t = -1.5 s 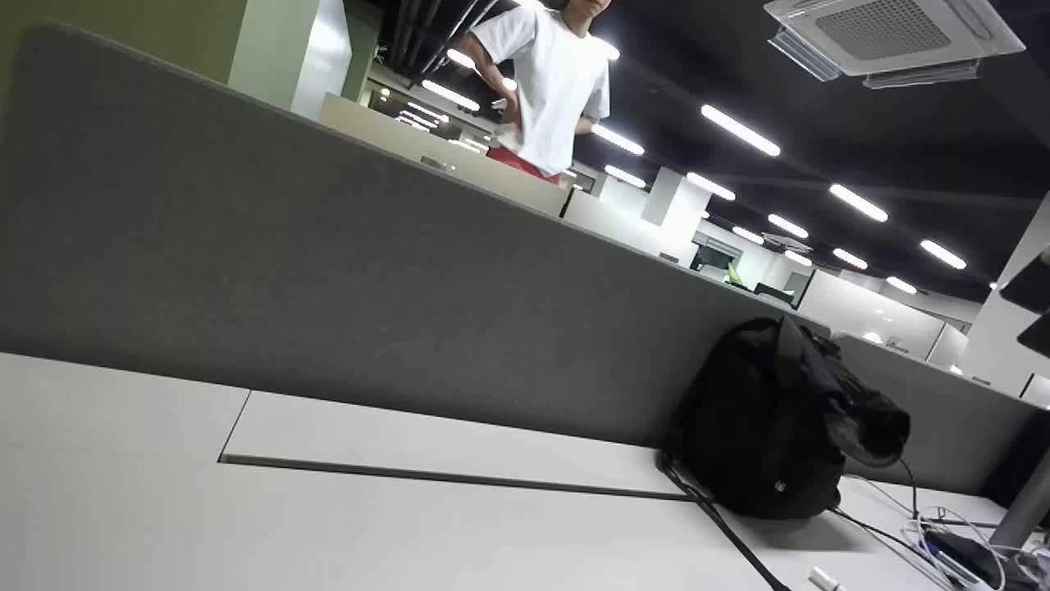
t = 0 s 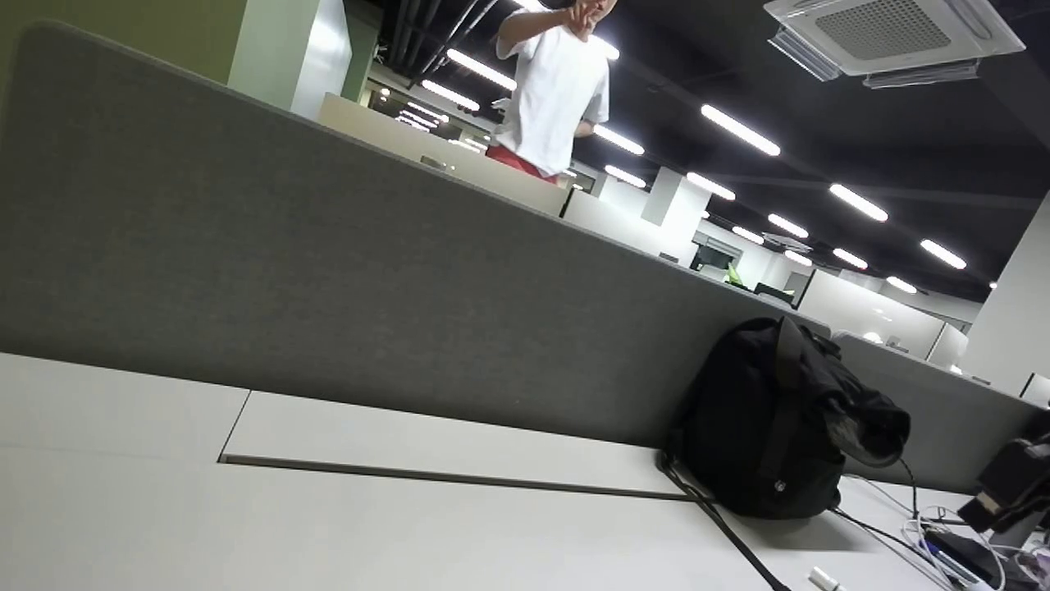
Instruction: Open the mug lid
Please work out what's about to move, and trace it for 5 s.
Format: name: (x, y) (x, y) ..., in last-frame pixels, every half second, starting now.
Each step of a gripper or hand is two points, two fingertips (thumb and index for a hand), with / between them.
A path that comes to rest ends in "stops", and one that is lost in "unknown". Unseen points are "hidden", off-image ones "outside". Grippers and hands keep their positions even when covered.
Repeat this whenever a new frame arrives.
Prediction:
black robot gripper: (961, 512)/(979, 529) (960, 518)/(979, 535) (956, 531)/(974, 546) (937, 557)/(955, 571) outside outside outside outside outside outside outside
human hand: (582, 23)/(591, 15) (531, 92)/(543, 91) (515, 117)/(532, 126) (516, 118)/(536, 131) stops

